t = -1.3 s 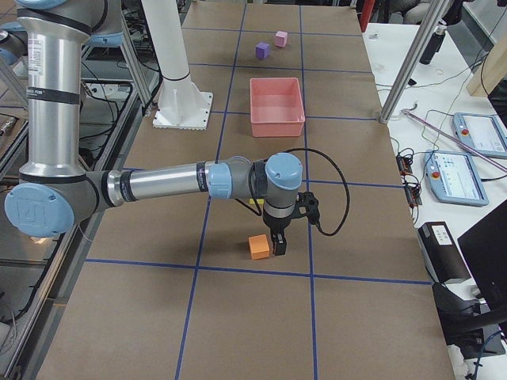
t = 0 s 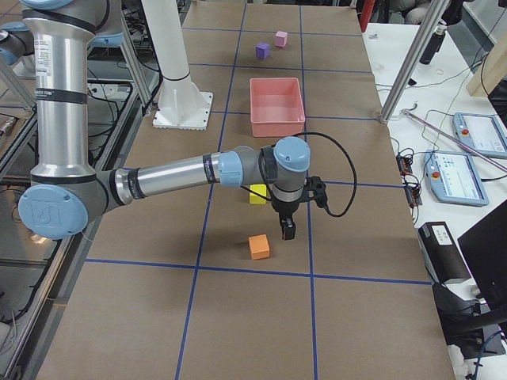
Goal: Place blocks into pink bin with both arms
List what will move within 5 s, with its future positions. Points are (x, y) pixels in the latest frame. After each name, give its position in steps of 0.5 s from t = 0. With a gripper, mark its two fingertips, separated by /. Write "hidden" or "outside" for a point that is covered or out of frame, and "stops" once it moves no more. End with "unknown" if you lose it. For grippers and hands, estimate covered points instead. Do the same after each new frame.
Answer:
pink block: (281, 39) (281, 39) (281, 39) (281, 39) (281, 39) (285, 42) (290, 47) (282, 69) (277, 87) (274, 103) (272, 114)
robot's left gripper: outside (287, 6)/(282, 11) (286, 23)/(282, 28) (283, 32)/(279, 38) (282, 35)/(278, 40) (287, 36)/(283, 39) (291, 43)/(290, 46) (281, 68)/(282, 71) (273, 78)/(274, 84) (278, 45)/(275, 53) (287, 21)/(281, 30)
robot's right gripper: (279, 211)/(285, 236) (282, 200)/(289, 223) (283, 199)/(289, 222) (282, 199)/(289, 222) (282, 199)/(289, 222) (283, 199)/(289, 222) (284, 197)/(291, 220) (287, 187)/(293, 209) (286, 174)/(290, 195) (281, 171)/(282, 191) (268, 176)/(267, 194)

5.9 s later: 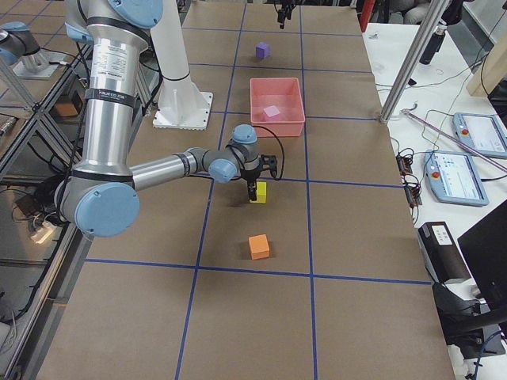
yellow block: (257, 193) (268, 162) (279, 130) (284, 103) (279, 86) (275, 91) (271, 98) (269, 102) stops
robot's left gripper: (288, 20)/(281, 28) (287, 20)/(281, 29) (287, 21)/(280, 29) (287, 21)/(281, 30) (288, 22)/(281, 31) (289, 25)/(283, 33) (287, 26)/(282, 34) (279, 27)/(273, 35) (273, 34)/(266, 42) (270, 39)/(262, 46) (265, 44)/(258, 51)
robot's right gripper: (254, 185)/(254, 200) (261, 169)/(262, 180) (278, 127)/(278, 138) (281, 97)/(279, 107) (276, 82)/(273, 91) (274, 80)/(269, 89) (284, 71)/(279, 83) (298, 85)/(296, 99) (297, 109)/(300, 125) (295, 118)/(299, 134) (295, 119)/(298, 135)

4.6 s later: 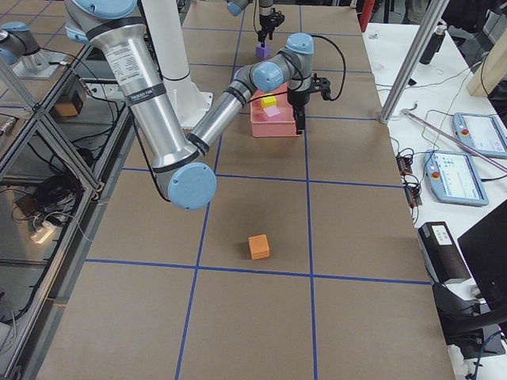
purple block: (262, 51) (262, 51) (261, 51) (261, 51) (264, 53) (273, 63) (282, 72) (285, 83) (286, 94) (287, 104) (287, 104)
robot's left gripper: (269, 39)/(262, 47) (265, 44)/(258, 51) (264, 48)/(258, 55) (261, 50)/(257, 54) (266, 52)/(262, 57) (275, 60)/(273, 65) (283, 68)/(283, 75) (283, 63)/(284, 73) (284, 44)/(281, 52) (289, 24)/(281, 32) (290, 17)/(282, 25)
robot's right gripper: (295, 118)/(299, 134) (295, 119)/(298, 135) (295, 119)/(298, 135) (294, 121)/(298, 137) (293, 140)/(299, 156) (286, 166)/(295, 185) (282, 190)/(291, 211) (274, 206)/(284, 227) (262, 220)/(272, 243) (264, 233)/(271, 257) (265, 230)/(269, 254)

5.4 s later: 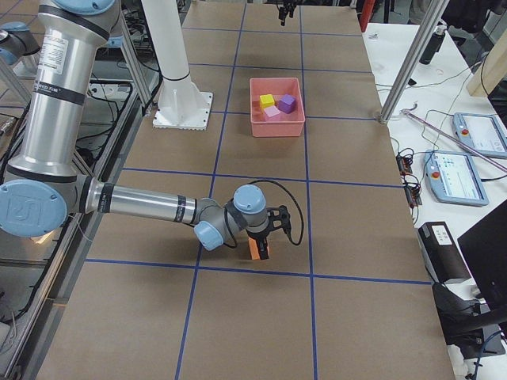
orange block: (259, 246) (259, 246) (259, 246) (274, 213) (288, 178) (285, 155) (282, 132) hidden hidden hidden hidden
robot's left gripper: (290, 17)/(282, 25) (290, 17)/(282, 25) (290, 18)/(282, 25) (289, 18)/(282, 25) (288, 18)/(282, 26) (287, 18)/(283, 27) (287, 18)/(283, 26) (287, 18)/(283, 27) (281, 15)/(277, 24) outside/(275, 8) outside
robot's right gripper: (261, 231)/(265, 254) (259, 234)/(264, 256) (256, 239)/(261, 257) (266, 217)/(270, 231) (289, 168)/(292, 180) (293, 123)/(293, 134) (283, 104)/(281, 114) (283, 100)/(281, 114) (298, 109)/(299, 125) (312, 143)/(318, 161) (315, 186)/(323, 207)

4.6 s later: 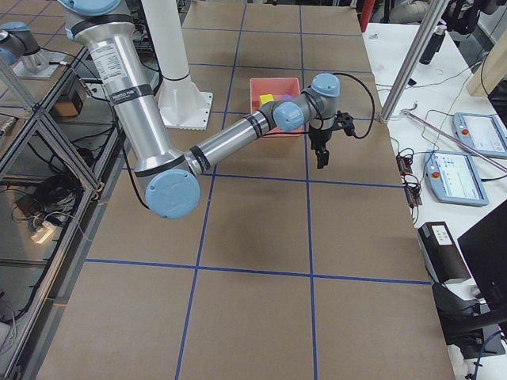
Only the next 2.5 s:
robot's left gripper: outside/(274, 4) outside stops
robot's right gripper: (314, 150)/(320, 167) (313, 194)/(323, 216) (289, 231)/(296, 257) (258, 250)/(259, 280) stops

